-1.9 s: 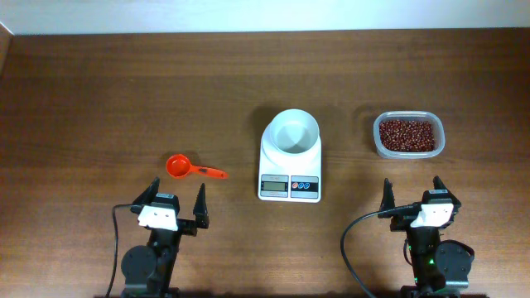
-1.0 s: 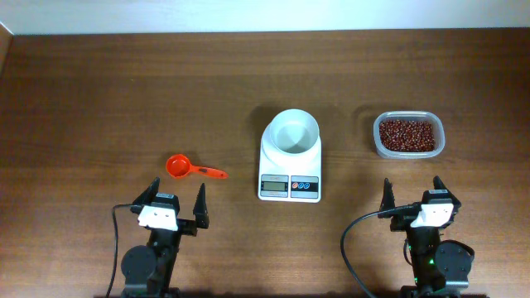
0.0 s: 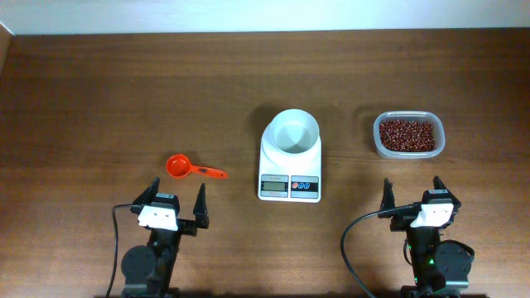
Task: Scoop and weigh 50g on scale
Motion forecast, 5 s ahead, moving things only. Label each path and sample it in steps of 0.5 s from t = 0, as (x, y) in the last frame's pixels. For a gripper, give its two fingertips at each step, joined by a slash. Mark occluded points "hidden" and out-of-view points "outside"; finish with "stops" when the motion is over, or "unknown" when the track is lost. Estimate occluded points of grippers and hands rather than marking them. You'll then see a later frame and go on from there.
orange measuring scoop: (190, 168) (190, 168) (190, 168) (190, 168) (190, 168) (190, 168) (190, 168) (192, 168) (188, 162) (183, 164) (189, 179)
robot's left gripper: (159, 179)/(203, 185) (144, 172)/(190, 175) (120, 153)/(174, 153) (171, 138)/(213, 146) (169, 181)/(188, 158) (168, 183)/(175, 165) (175, 184)/(180, 171) (178, 175)/(178, 175) (176, 159)/(176, 159) (164, 186)/(164, 186) (176, 196)/(176, 196)

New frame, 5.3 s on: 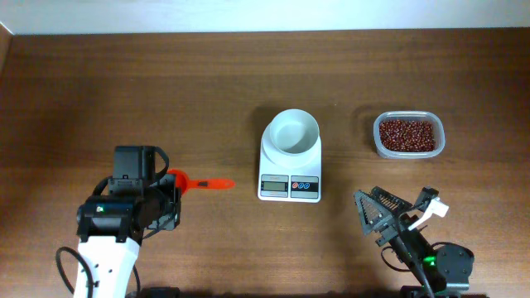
orange measuring scoop: (191, 182) (205, 188) (223, 197) (236, 202) (243, 203) (244, 204) (255, 201) (316, 178) (358, 157) (385, 144) (387, 143)
robot's left gripper: (177, 197)/(177, 197) (189, 200)/(189, 200) (210, 211)/(210, 211) (223, 214)/(223, 214) (227, 214)/(227, 214) (227, 214)/(227, 214) (222, 227)/(232, 198) (199, 218)/(203, 204) (275, 184)/(275, 184) (293, 185)/(293, 185) (296, 183)/(296, 183)
robot's right gripper: (359, 192)/(374, 189) (333, 179)/(343, 180) (258, 199)/(269, 196) (249, 205)/(258, 205) (249, 206)/(255, 207) (251, 206)/(253, 206) (252, 208)/(252, 208) (330, 183)/(330, 183) (374, 167)/(374, 167) (391, 158)/(391, 158) (391, 158)/(392, 158)

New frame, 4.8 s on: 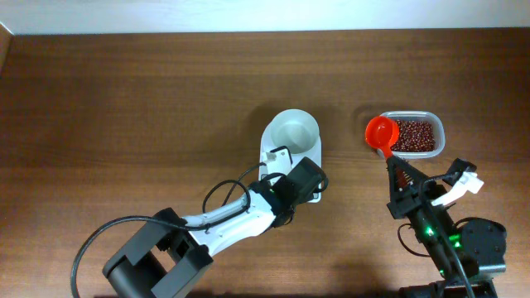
orange measuring scoop: (387, 143) (387, 143) (387, 143) (381, 141) (375, 139) (360, 150) (362, 171) (369, 182) (372, 184) stops
robot's left gripper: (294, 183)/(294, 183) (297, 184)/(297, 184) (297, 184)/(297, 184) (286, 180)/(286, 180) (207, 167)/(250, 152) (212, 162)/(259, 160) (220, 156)/(255, 191) (217, 153)/(245, 191) (204, 166)/(230, 203) (211, 170)/(233, 209) (211, 173)/(233, 209)
robot's right gripper: (391, 158)/(392, 158) (391, 158)/(392, 158) (391, 158)/(392, 158) (395, 157)/(395, 157) (384, 150)/(384, 150) (361, 162)/(361, 162) (357, 182)/(357, 182) (377, 189)/(377, 189) stops

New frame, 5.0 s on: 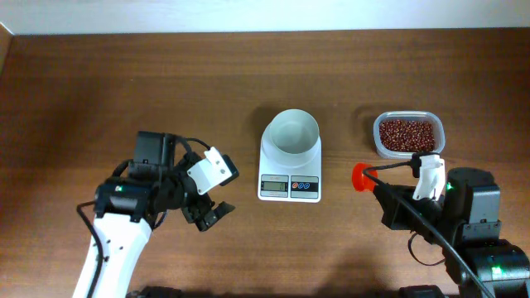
orange measuring scoop: (373, 185) (385, 178) (421, 157) (420, 124) (419, 133) (421, 137) (427, 137) (432, 138) (426, 136) (382, 133) (341, 131)
robot's right gripper: (377, 189)/(377, 189) (377, 188)/(377, 188) (422, 171)/(422, 171) (428, 127)/(428, 127) (410, 136)/(410, 136) (414, 141)/(414, 141) (427, 137)/(427, 138) (441, 143)/(441, 143) (439, 139)/(439, 139) (415, 132)/(415, 132) (349, 134)/(349, 134)

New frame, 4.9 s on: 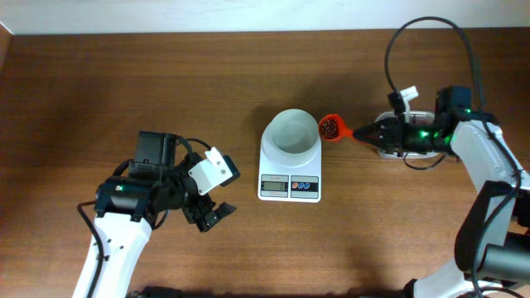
orange measuring scoop: (344, 131) (324, 131) (315, 131) (313, 129) (313, 123) (308, 125) (311, 123) hidden hidden (431, 139) (423, 132)
robot's right gripper: (355, 134)/(355, 134) (327, 130)/(327, 130) (324, 131)/(324, 131) (323, 132)/(323, 132) (321, 126)/(321, 126) (317, 128)/(317, 128) (316, 127)/(316, 127) (408, 122)/(408, 122) (401, 145)/(402, 145) (434, 143)/(434, 143) (430, 138)/(430, 138)

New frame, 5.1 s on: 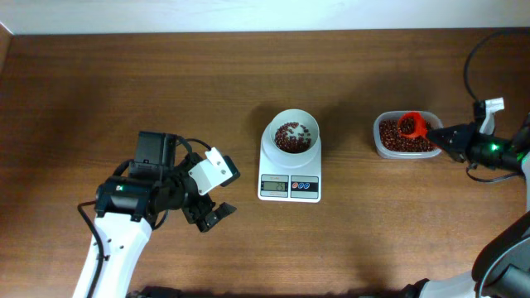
orange measuring scoop: (421, 130) (342, 129) (313, 123) (315, 121) (316, 120) (316, 122) (311, 119) (310, 113) (311, 113) (356, 122) (416, 140)
robot's right gripper: (428, 134)/(428, 134) (344, 125)/(344, 125) (322, 127)/(323, 127) (324, 124)/(325, 124) (324, 124)/(325, 124) (325, 126)/(325, 126) (322, 124)/(322, 123) (323, 118)/(323, 118) (318, 121)/(318, 120) (406, 124)/(406, 124) (406, 144)/(406, 144)

